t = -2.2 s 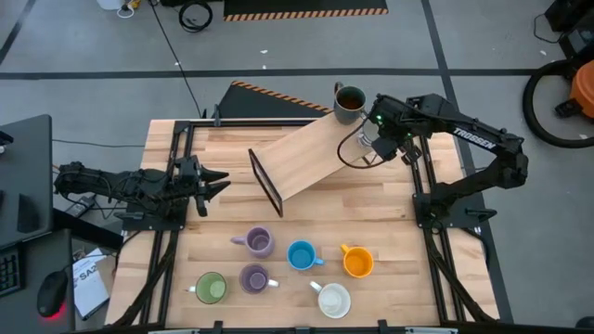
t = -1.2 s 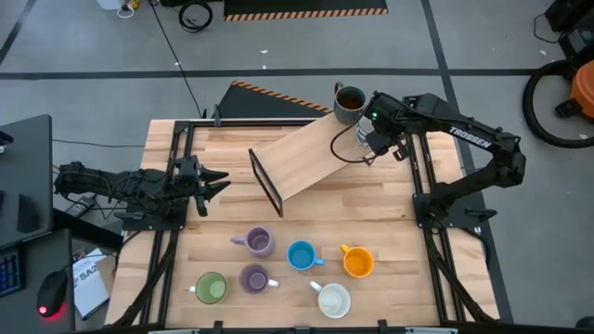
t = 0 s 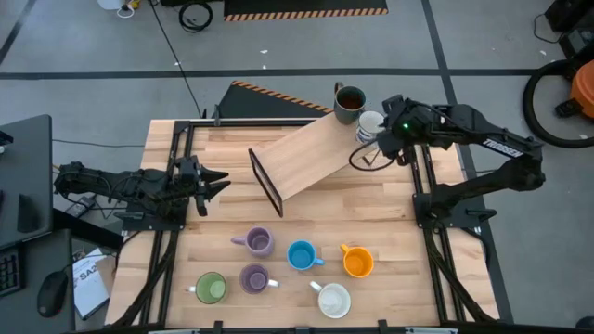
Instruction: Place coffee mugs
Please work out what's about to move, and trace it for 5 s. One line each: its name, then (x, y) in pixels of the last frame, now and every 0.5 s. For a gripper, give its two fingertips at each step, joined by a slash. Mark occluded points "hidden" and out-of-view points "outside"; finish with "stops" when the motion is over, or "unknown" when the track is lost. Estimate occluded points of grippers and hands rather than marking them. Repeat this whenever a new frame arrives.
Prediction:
yellow mug: (357, 262) (357, 262) (357, 262) (357, 262) (357, 262) (357, 262) (357, 262) (357, 262) (357, 262) (358, 251) (359, 238)
robot's left gripper: (230, 174)/(231, 181) (239, 182)/(241, 189) (249, 183)/(251, 191) (252, 184)/(254, 192) (251, 181)/(253, 189) (251, 176)/(253, 184) stops
robot's right gripper: (380, 134)/(378, 127) (367, 155)/(366, 147) (358, 188)/(357, 181) (356, 215)/(354, 208) (359, 241)/(356, 233) (360, 265)/(358, 258) (363, 278)/(360, 266) (365, 285)/(362, 272) (369, 282)/(364, 270) (369, 275)/(365, 268) (369, 268)/(368, 267)

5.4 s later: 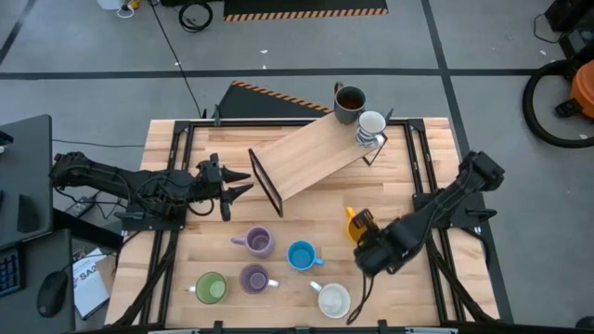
yellow mug: (359, 227) (345, 194) (334, 160) (331, 135) (331, 124) (330, 122) (330, 121) (329, 120) stops
robot's right gripper: (367, 241)/(366, 239) (359, 206)/(358, 205) (347, 173)/(346, 172) (337, 150)/(336, 148) (336, 136)/(335, 135) (336, 137)/(334, 134) (337, 136)/(335, 132) (336, 135)/(332, 127) (337, 129)/(333, 121) (337, 127)/(334, 118) (338, 123)/(336, 115)

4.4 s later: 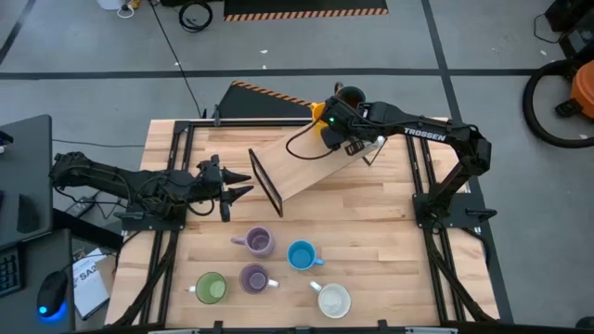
robot's left gripper: (252, 178)/(254, 186) (252, 178)/(254, 186) (252, 177)/(254, 186) (252, 178)/(254, 186) (253, 188)/(254, 196) (253, 188)/(254, 196) (254, 187)/(254, 196) (251, 200)/(252, 208) (248, 223)/(249, 230) (256, 241)/(257, 249) (266, 252)/(267, 260)
robot's right gripper: (337, 127)/(333, 119) (338, 124)/(336, 115) (338, 124)/(335, 116) (340, 124)/(337, 115) (325, 163)/(325, 153) (324, 200)/(323, 190) (328, 220)/(327, 210) (331, 227)/(331, 217) (330, 222)/(331, 212) (331, 209)/(333, 200) (330, 204)/(333, 196)

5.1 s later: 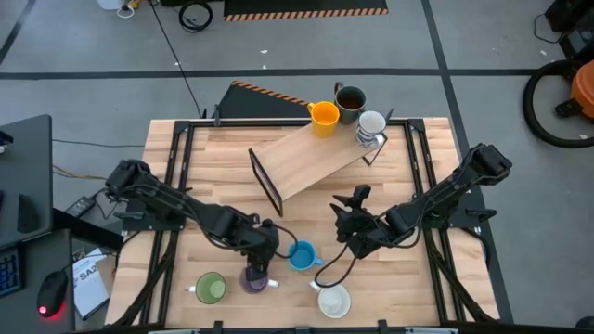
lavender ribbed mug: hidden hidden hidden hidden (268, 203) (274, 185) (285, 156) (293, 138) (297, 132) stops
robot's left gripper: (265, 251)/(267, 259) (263, 243)/(264, 252) (261, 242)/(262, 251) (255, 243)/(255, 245) (250, 226)/(249, 229) (259, 204)/(257, 205) (271, 165)/(270, 166) (282, 141)/(280, 143) (286, 138)/(285, 139) stops
robot's right gripper: (331, 203)/(334, 195) (330, 204)/(333, 196) (329, 206)/(332, 198) (329, 209)/(332, 200) (329, 211)/(332, 203) stops

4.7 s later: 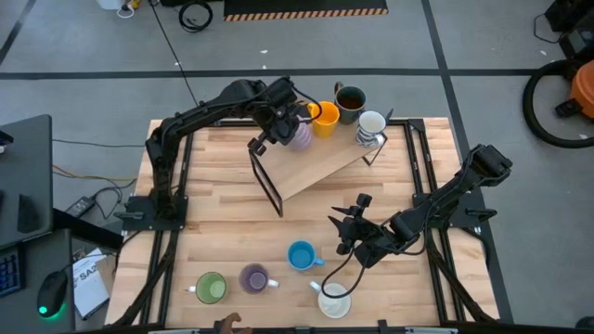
robot's left gripper: (287, 139)/(285, 141) (289, 139)/(288, 141) (290, 138)/(288, 141) (292, 134)/(287, 141) (294, 133)/(288, 140) (296, 131)/(291, 139) (299, 131)/(293, 140) (300, 125)/(293, 135) (299, 125)/(293, 135) (296, 142)/(291, 153) (284, 200)/(278, 211)

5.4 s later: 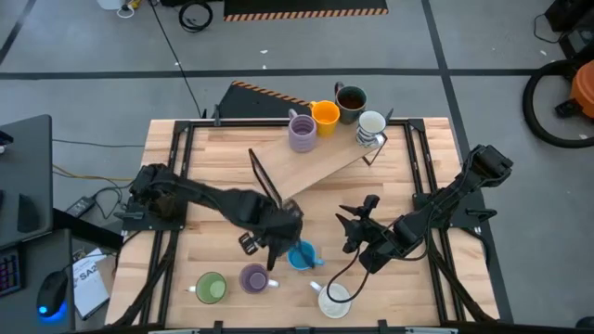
blue mug: (302, 255) (302, 255) (302, 255) (302, 255) (305, 254) (308, 253) (320, 233) (314, 199) (298, 174) (276, 150) (270, 141)
robot's left gripper: (286, 229)/(276, 236) (293, 252)/(281, 252) (294, 261)/(283, 259) (295, 255)/(285, 255) (291, 256)/(287, 256) (293, 255)/(292, 255) (308, 242)/(307, 242) (309, 208)/(309, 209) (295, 179)/(295, 179) (278, 154)/(279, 155) (274, 140)/(274, 141)

